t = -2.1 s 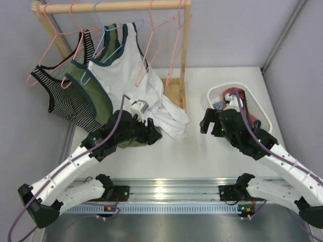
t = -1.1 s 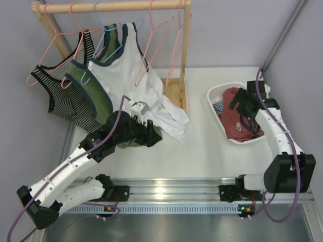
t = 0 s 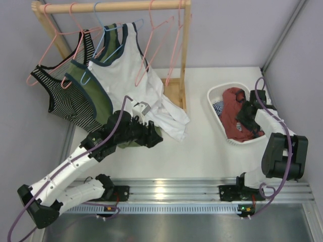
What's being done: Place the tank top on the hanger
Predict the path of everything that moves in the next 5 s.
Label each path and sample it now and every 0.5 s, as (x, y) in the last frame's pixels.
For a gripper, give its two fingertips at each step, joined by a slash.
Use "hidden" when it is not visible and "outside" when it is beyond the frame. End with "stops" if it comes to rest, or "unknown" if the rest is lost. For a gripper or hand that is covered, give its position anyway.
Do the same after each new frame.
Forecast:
red tank top with navy trim: (238, 117) (238, 117) (238, 116) (238, 110) (226, 107) (208, 128) (197, 136) (199, 138) (201, 136) stops
robot's left gripper: (153, 134)/(162, 139) (154, 134)/(163, 139) (154, 134)/(163, 139) (154, 134)/(163, 139) (158, 124)/(168, 129) (140, 111)/(151, 114) (131, 114)/(142, 115) (138, 139)/(149, 139) (150, 156)/(161, 157) (155, 158)/(159, 158) (157, 152)/(157, 152)
robot's right gripper: (239, 121)/(248, 127) (241, 122)/(248, 126) (247, 118)/(247, 118) (247, 73)/(248, 73) (222, 63)/(222, 63) (167, 120)/(168, 119) (153, 131)/(156, 129) (170, 136)/(180, 133) (198, 161)/(204, 161) (195, 166)/(204, 168) (195, 165)/(202, 166)

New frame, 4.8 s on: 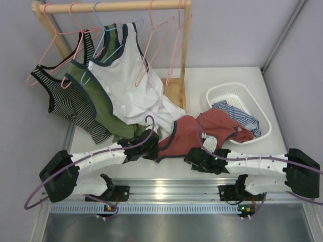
red tank top with navy trim: (201, 136) (201, 136) (201, 136) (203, 134) (194, 120) (178, 110) (156, 111) (166, 133) (170, 143) (170, 145) (169, 145)
robot's left gripper: (157, 155)/(157, 155) (156, 153)/(158, 153) (157, 160)/(163, 163) (159, 152)/(159, 152) (146, 112)/(146, 112) (118, 85)/(118, 85) (104, 67)/(104, 67) (145, 105)/(145, 105) (150, 132)/(150, 132) (147, 146)/(147, 146) (148, 140)/(156, 141)
robot's right gripper: (194, 165)/(203, 166) (199, 164)/(200, 164) (199, 161)/(200, 161) (199, 156)/(200, 156) (193, 110)/(193, 110) (191, 80)/(191, 79) (189, 63)/(190, 62) (202, 98)/(202, 98) (188, 132)/(188, 132) (181, 129)/(188, 128) (185, 131)/(198, 130)

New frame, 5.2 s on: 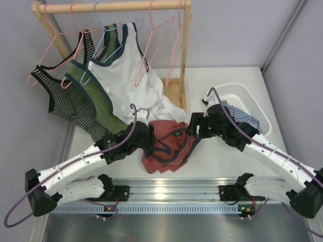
pink wire hanger: (154, 44) (154, 44) (154, 44) (154, 44) (154, 44) (154, 44) (154, 44) (152, 41) (149, 40) (146, 38) (140, 41)
robot's left gripper: (146, 137)/(155, 139) (149, 110)/(158, 114) (138, 54)/(152, 54) (136, 48)/(148, 51) (141, 48)/(152, 51) (144, 48)/(154, 51) (149, 50)/(150, 50) (147, 45)/(148, 45) (145, 44)/(145, 44) (143, 44)/(143, 44) (136, 44)/(136, 44)
robot's right gripper: (186, 131)/(199, 130) (186, 134)/(198, 133) (186, 135)/(198, 133) (186, 135)/(198, 134) (188, 137)/(199, 135) (188, 136)/(200, 135) (190, 137)/(200, 136) stops

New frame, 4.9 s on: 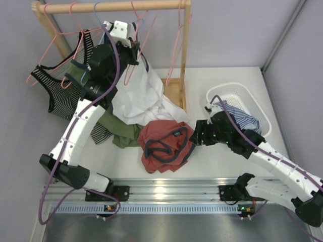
pink wire hanger: (140, 38) (134, 55) (137, 97) (144, 120) (147, 128) (150, 131) (149, 130) (155, 136) (162, 138) (171, 138) (177, 138)
robot's left gripper: (137, 42)/(137, 42) (129, 64)/(130, 64) (132, 105)/(132, 105) (139, 125)/(139, 125) (140, 132)/(140, 132) (142, 134)/(142, 134) (142, 134)/(143, 134) (149, 140)/(149, 140) (155, 142)/(155, 142) (164, 140)/(164, 140) (171, 141)/(171, 141)
robot's right gripper: (190, 139)/(200, 137) (191, 138)/(200, 137) (194, 143)/(202, 142) (190, 144)/(196, 143) (181, 138)/(187, 138) (185, 141)/(187, 141) (189, 139)/(190, 139) (195, 135)/(196, 135) (194, 133)/(195, 133) (193, 132)/(194, 132) (192, 130)/(193, 130)

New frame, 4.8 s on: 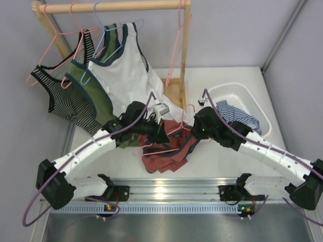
pink wire hanger: (176, 138) (179, 138) (183, 138) (183, 139) (184, 139) (185, 138) (187, 138) stops
robot's left gripper: (170, 141)/(170, 141) (173, 141)/(173, 141) (176, 141)/(176, 141) (177, 141)/(177, 141) (177, 141)/(177, 141) (174, 137)/(177, 139) (159, 127)/(163, 128) (152, 143)/(156, 145) (147, 142)/(153, 145) (146, 143)/(152, 145) (150, 144)/(150, 144)
robot's right gripper: (192, 131)/(193, 131) (191, 130)/(192, 130) (187, 126)/(196, 125) (181, 124)/(190, 121) (179, 121)/(184, 120) (186, 120)/(186, 120) (190, 119)/(190, 119) (192, 119)/(192, 119) stops

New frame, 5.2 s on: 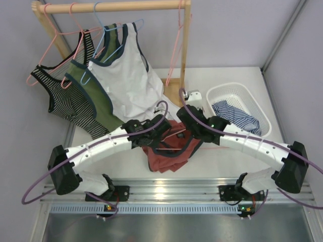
pink wire hanger: (187, 137) (180, 133) (176, 135) (172, 136) stops
robot's left gripper: (153, 142)/(153, 142) (160, 137)/(160, 137) (155, 129)/(158, 130) (147, 125)/(155, 128) (152, 132)/(158, 136) (156, 138)/(161, 142) (156, 139)/(161, 144) (147, 130)/(154, 136) (150, 137)/(157, 143) (156, 138)/(161, 143) (162, 141)/(163, 142)
robot's right gripper: (191, 118)/(192, 118) (184, 113)/(184, 113) (181, 115)/(182, 115) (178, 116)/(178, 116) (177, 115)/(178, 115) (176, 116)/(177, 116) (174, 116)/(175, 116) stops

